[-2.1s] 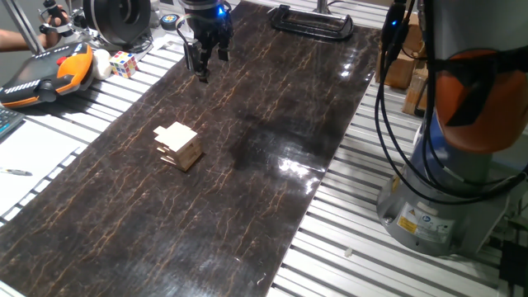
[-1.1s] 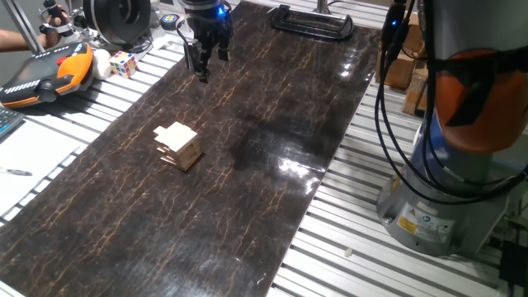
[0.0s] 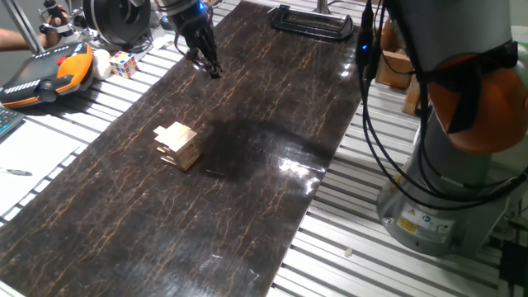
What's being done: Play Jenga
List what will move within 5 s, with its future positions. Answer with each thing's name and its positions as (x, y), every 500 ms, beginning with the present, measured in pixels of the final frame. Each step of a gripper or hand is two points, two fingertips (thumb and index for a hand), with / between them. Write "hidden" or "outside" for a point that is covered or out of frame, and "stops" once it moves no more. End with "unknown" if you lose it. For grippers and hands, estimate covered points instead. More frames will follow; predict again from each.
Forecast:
human hand on the left: (58, 29)/(66, 15) (58, 29)/(66, 15) (58, 29)/(66, 15) (58, 29)/(66, 14) (47, 18)/(56, 8) (35, 5)/(45, 1) outside outside outside outside outside
gripper: (216, 78)/(218, 73) (218, 75)/(218, 75) (218, 75)/(218, 75) (218, 75)/(218, 75) (217, 76)/(217, 76) (217, 76)/(217, 76) (217, 76)/(217, 75) (210, 79)/(210, 79) (189, 96)/(189, 95) (186, 102)/(186, 102) (186, 102)/(187, 102)

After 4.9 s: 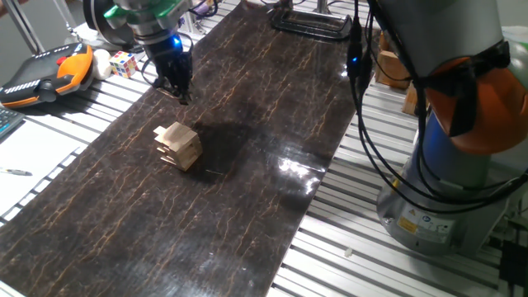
gripper: (186, 102)/(187, 102) (180, 104)/(180, 104) (166, 109)/(166, 109) (156, 117)/(162, 111) (152, 124)/(161, 116) (150, 129)/(160, 120) (150, 132)/(160, 123) (151, 134)/(161, 125) (153, 137)/(163, 128) stops

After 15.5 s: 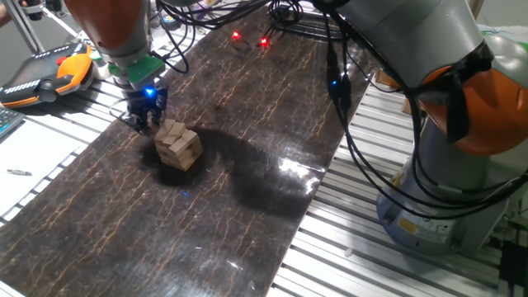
human hand on the right: outside outside outside outside outside outside outside (112, 134)/(134, 137) (123, 133)/(144, 136) (136, 132)/(158, 135) (137, 132)/(158, 135)

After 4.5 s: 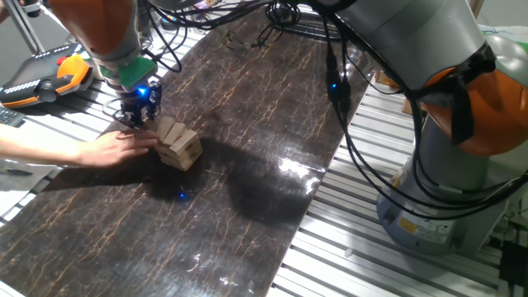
wooden Jenga block: (158, 130) (158, 130) (157, 128) (154, 125) (151, 120) (150, 118) (148, 118) (146, 119) (150, 126) (153, 130) (153, 130)
human hand on the right: (136, 132)/(158, 135) (137, 132)/(158, 135) (138, 131)/(158, 134) (139, 130)/(159, 134) (138, 130)/(158, 134) (99, 131)/(119, 133) (48, 131)/(68, 134) outside outside outside outside
gripper: (143, 126)/(151, 120) (144, 127)/(151, 121) (143, 125)/(150, 118) (141, 122)/(149, 116) (139, 119)/(147, 113) (138, 116)/(145, 110) (137, 117)/(145, 111) (135, 115)/(144, 110) (131, 115)/(146, 108) (134, 110)/(147, 103) (147, 102)/(147, 102)

